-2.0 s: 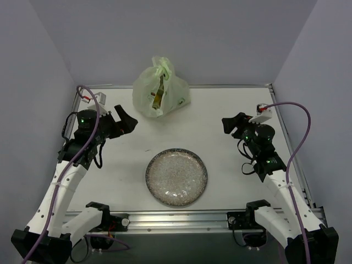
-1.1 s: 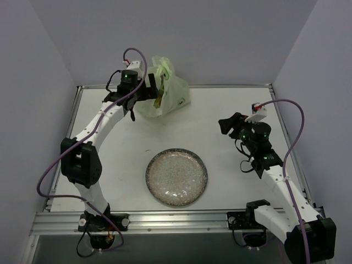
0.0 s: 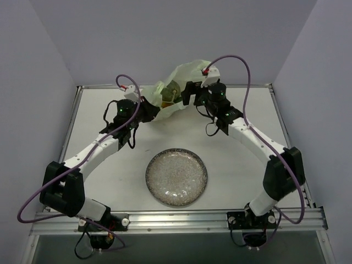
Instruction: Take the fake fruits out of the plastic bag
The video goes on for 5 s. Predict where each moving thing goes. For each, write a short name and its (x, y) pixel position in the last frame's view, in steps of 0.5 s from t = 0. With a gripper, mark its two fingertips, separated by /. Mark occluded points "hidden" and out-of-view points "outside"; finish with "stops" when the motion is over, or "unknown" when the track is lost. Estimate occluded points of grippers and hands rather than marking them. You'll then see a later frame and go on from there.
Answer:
light green plastic bag: (175, 92) (174, 94) (176, 99) (181, 110) (193, 129) (192, 121) (177, 106) (175, 110) (173, 114) stops
green netted melon: (171, 92) (170, 95) (170, 99) (171, 102) hidden hidden (179, 101) (178, 103) (177, 109) hidden hidden
robot's left gripper: (159, 109)/(159, 109) (159, 114)/(159, 114) (162, 115)/(162, 115) (161, 115)/(161, 115) (155, 113)/(155, 113) (157, 96)/(157, 96) (146, 104)/(146, 104) (141, 111)/(141, 111) (138, 132)/(138, 132) (156, 119)/(156, 119) (183, 127)/(183, 127)
robot's right gripper: (181, 93)/(198, 90) (198, 100)/(200, 100) (204, 94)/(223, 95) (205, 102)/(205, 102) (209, 110)/(209, 110) (208, 88)/(208, 88) (205, 99)/(205, 99) (202, 111)/(202, 111) (201, 124)/(201, 124) (198, 120)/(198, 120) (198, 120)/(198, 120)

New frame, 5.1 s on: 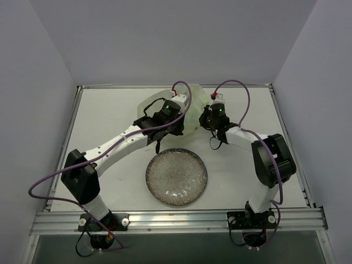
light green plastic bag: (173, 113) (173, 115) (174, 118) stops
green netted melon: hidden hidden (178, 114) (178, 113) (179, 113) hidden (179, 113) (179, 113) (177, 115) (172, 119) (161, 140)
robot's left gripper: (182, 127)/(182, 127) (145, 111)/(145, 111) (142, 132)/(142, 132) (141, 140)/(149, 138) (149, 137)/(149, 136) (149, 133)/(149, 133) stops
robot's right gripper: (199, 119)/(199, 119) (200, 125)/(200, 125) (200, 128)/(201, 128) (206, 121)/(218, 122) (166, 127)/(166, 127) (168, 121)/(174, 116) (166, 118)/(172, 113) (171, 112)/(171, 112) (171, 102)/(171, 102) (168, 104)/(168, 104) (159, 124)/(159, 124)

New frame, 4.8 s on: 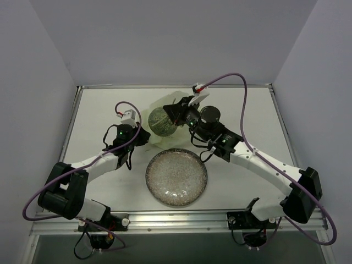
green netted melon: (163, 122) (158, 177) (162, 173) (161, 173) (165, 184) (180, 187) (182, 188) (172, 185) (176, 184) (172, 185) (171, 185)
robot's left gripper: (149, 134)/(149, 134) (149, 134)/(149, 134) (150, 133)/(150, 133) (149, 134)/(149, 134) (149, 137)/(149, 137) (150, 140)/(150, 140) (154, 138)/(160, 137) (155, 137)/(155, 137) stops
robot's right gripper: (163, 107)/(163, 107) (152, 163)/(152, 163) (155, 174)/(158, 172) (163, 138)/(167, 136) (164, 127)/(164, 127) (174, 145)/(174, 145) (172, 141)/(172, 141) (164, 127)/(174, 127) (160, 130)/(172, 131) (164, 131)/(172, 130) (159, 134)/(168, 132)

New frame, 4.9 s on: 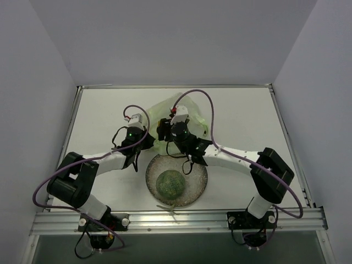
orange fruit: hidden hidden (197, 174) (198, 180) stops
robot's right gripper: (158, 129)/(168, 127) (183, 155)/(193, 154) (185, 165)/(199, 163) (178, 133)/(178, 133) (197, 135)/(197, 135) (177, 125)/(180, 124) (162, 125)/(169, 122) (154, 122)/(164, 115) (160, 127)/(162, 125) (157, 121)/(160, 119) (164, 120)/(171, 118)

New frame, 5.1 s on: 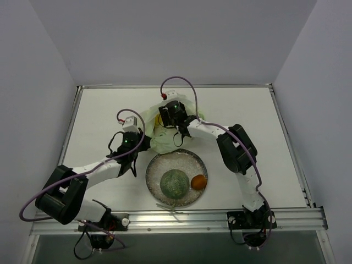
dark maroon fruit: hidden hidden hidden (173, 130) (194, 156) hidden (184, 170) stops
robot's right gripper: (166, 118)/(176, 114) (168, 117)/(179, 113) (171, 119)/(177, 117) (172, 134)/(178, 132) (191, 160)/(197, 159) (186, 163)/(199, 161) (169, 129)/(171, 129) (154, 122)/(161, 122) (149, 115)/(161, 115) (148, 110)/(151, 110) (165, 116)/(168, 116)

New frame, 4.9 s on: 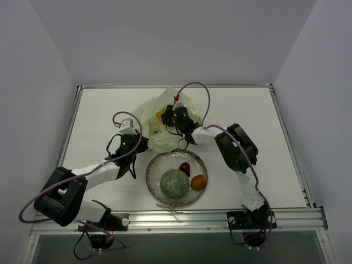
yellow starfruit: (162, 115) (163, 128) (156, 140) (158, 152) (161, 162) (167, 163) (167, 163) (167, 163) (167, 163) (167, 163) hidden
round red fruit: hidden (156, 131) (159, 130) (160, 131) (160, 131) hidden hidden hidden (162, 128) (156, 146) (155, 170)
small green grape bunch: hidden (181, 109) (181, 109) (180, 110) (178, 111) (178, 111) hidden hidden hidden (175, 113) (174, 114)
robot's left gripper: (146, 139)/(146, 139) (147, 140)/(147, 140) (150, 140)/(150, 140) (149, 140)/(149, 140) (148, 136)/(148, 136) (149, 139)/(149, 139) (152, 144)/(152, 144) (151, 141)/(151, 141) stops
robot's right gripper: (161, 116)/(164, 116) (165, 128)/(168, 127) (158, 145)/(162, 143) (161, 157)/(164, 155) (163, 166)/(170, 160) (154, 131)/(154, 130) (161, 135)/(170, 131) (157, 133)/(169, 128) (159, 128)/(167, 125) (153, 148)/(161, 143) (152, 171)/(159, 164)

